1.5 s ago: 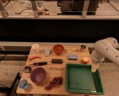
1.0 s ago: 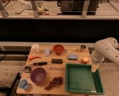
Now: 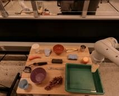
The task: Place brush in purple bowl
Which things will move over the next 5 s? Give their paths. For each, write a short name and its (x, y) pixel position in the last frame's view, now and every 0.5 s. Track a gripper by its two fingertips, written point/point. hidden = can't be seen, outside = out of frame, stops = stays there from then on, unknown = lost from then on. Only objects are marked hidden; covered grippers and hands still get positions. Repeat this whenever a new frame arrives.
robot's right gripper: (92, 70)/(89, 56) (92, 70)/(89, 56) (92, 70)/(89, 56) (92, 70)/(89, 56) (87, 72)/(83, 58) (84, 72)/(79, 59) (78, 74)/(72, 60) (73, 74)/(67, 61) (67, 75)/(61, 61) (61, 76)/(55, 62) (56, 76)/(50, 63)

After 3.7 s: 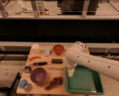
robot's right gripper: (70, 75)/(63, 61) (64, 75)/(58, 62) (59, 76)/(53, 62) (55, 76)/(49, 63) (51, 73)/(48, 66) (49, 69)/(49, 67) (48, 68)/(47, 67) (48, 68)/(48, 66) (47, 68)/(46, 67) (47, 66)/(46, 65) (46, 67)/(45, 65)

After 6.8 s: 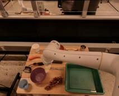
robot's right gripper: (46, 71)/(40, 58) (42, 68)/(37, 55) (40, 66)/(35, 55) (40, 65)/(34, 54) (39, 64)/(34, 53) (39, 63)/(33, 53) (38, 65)/(33, 54) (37, 65)/(33, 55) (37, 66)/(35, 56) (37, 67)/(35, 56) (38, 68)/(36, 57)

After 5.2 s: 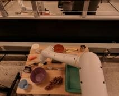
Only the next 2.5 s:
black-handled brush: (35, 66) (35, 66) (35, 66) (35, 65) (36, 63) (37, 62)
robot's right gripper: (38, 68)/(36, 57) (37, 68)/(36, 57) (37, 67)/(36, 60) (36, 64)/(36, 62) (38, 61)/(38, 61) (37, 59)/(37, 58)

